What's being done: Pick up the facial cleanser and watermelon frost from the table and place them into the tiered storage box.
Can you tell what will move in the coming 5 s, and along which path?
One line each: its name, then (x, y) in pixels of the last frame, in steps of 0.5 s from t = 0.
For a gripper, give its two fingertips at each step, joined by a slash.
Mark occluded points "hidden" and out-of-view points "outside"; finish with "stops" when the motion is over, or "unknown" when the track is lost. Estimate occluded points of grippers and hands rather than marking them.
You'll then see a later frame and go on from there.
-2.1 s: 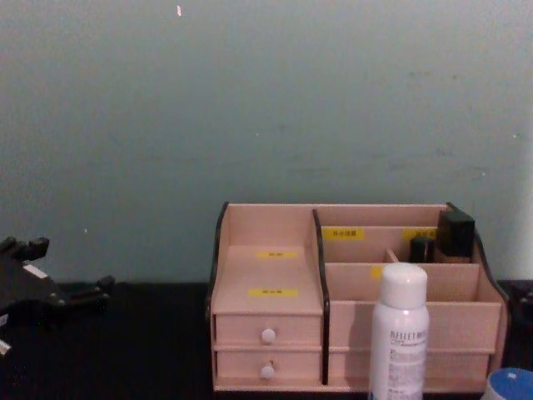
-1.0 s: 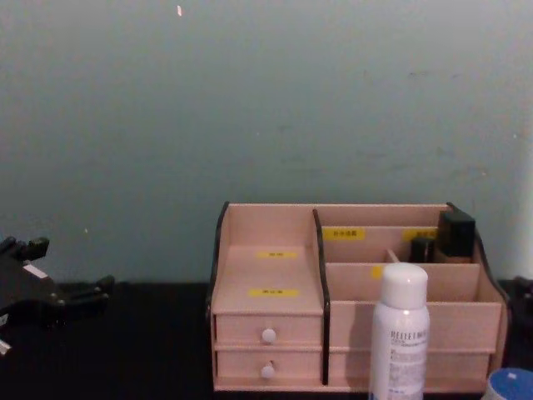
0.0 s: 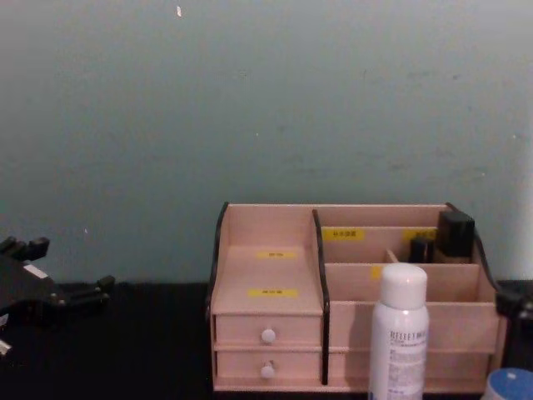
white spray bottle: (400, 347) (400, 347) (400, 347) (400, 347) (400, 347) (400, 347) (400, 347) (402, 345) (401, 302) (396, 233) (389, 188)
robot's right gripper: (502, 300)/outside (451, 351)/(500, 301) (413, 364)/(459, 317) (389, 370)/(435, 324) (376, 360)/(422, 318) (368, 353)/(414, 314) (369, 352)/(412, 315) (377, 344)/(405, 321) (377, 330)/(405, 307) (374, 234)/(402, 218) (359, 178)/(390, 166)

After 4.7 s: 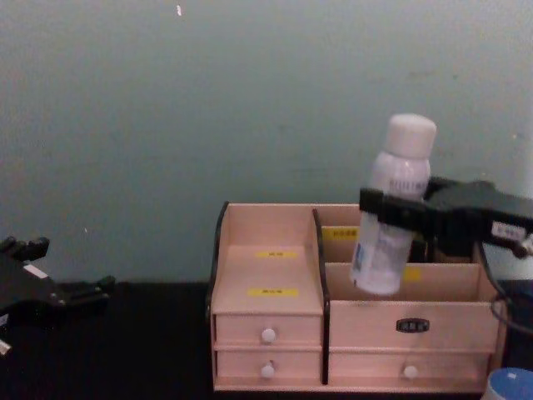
white spray bottle: (395, 205) (385, 176) (378, 172) (373, 186) (371, 205) (370, 222) (369, 227) (365, 233) stops
robot's right gripper: (367, 194)/(397, 181) (358, 166)/(388, 155) (353, 163)/(383, 153) (352, 181)/(381, 172) (350, 200)/(378, 190) (347, 223)/(376, 213) (347, 224)/(376, 214) (340, 227)/(384, 211) (350, 203)/(399, 188) (427, 207)/(473, 190) (530, 291)/outside

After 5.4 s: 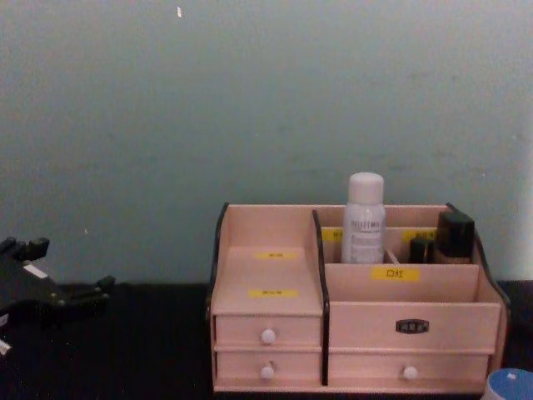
clear jar with blue lid: (508, 398) (508, 398) (508, 398) (508, 398) (508, 398) (508, 398) (509, 398) (503, 395) (487, 383) (413, 309) (356, 280)
robot's right gripper: outside (529, 397)/outside outside outside outside outside outside outside (487, 375)/(511, 349) (410, 298)/(435, 275) (337, 254)/(365, 235)

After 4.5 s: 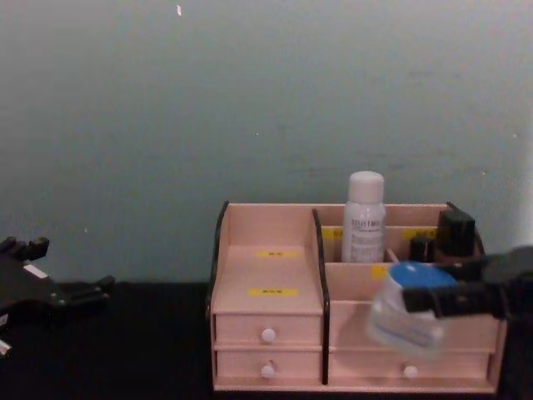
clear jar with blue lid: (413, 309) (356, 280) (300, 251) (278, 256) (271, 258) stops
robot's right gripper: (410, 298)/(435, 275) (337, 254)/(365, 235) (291, 236)/(321, 218) (267, 241)/(297, 224) (258, 248)/(288, 231) (260, 249)/(290, 233) (260, 249)/(291, 233) (255, 253)/(298, 231) (257, 245)/(300, 222) (326, 222)/(366, 198) (495, 216)/outside

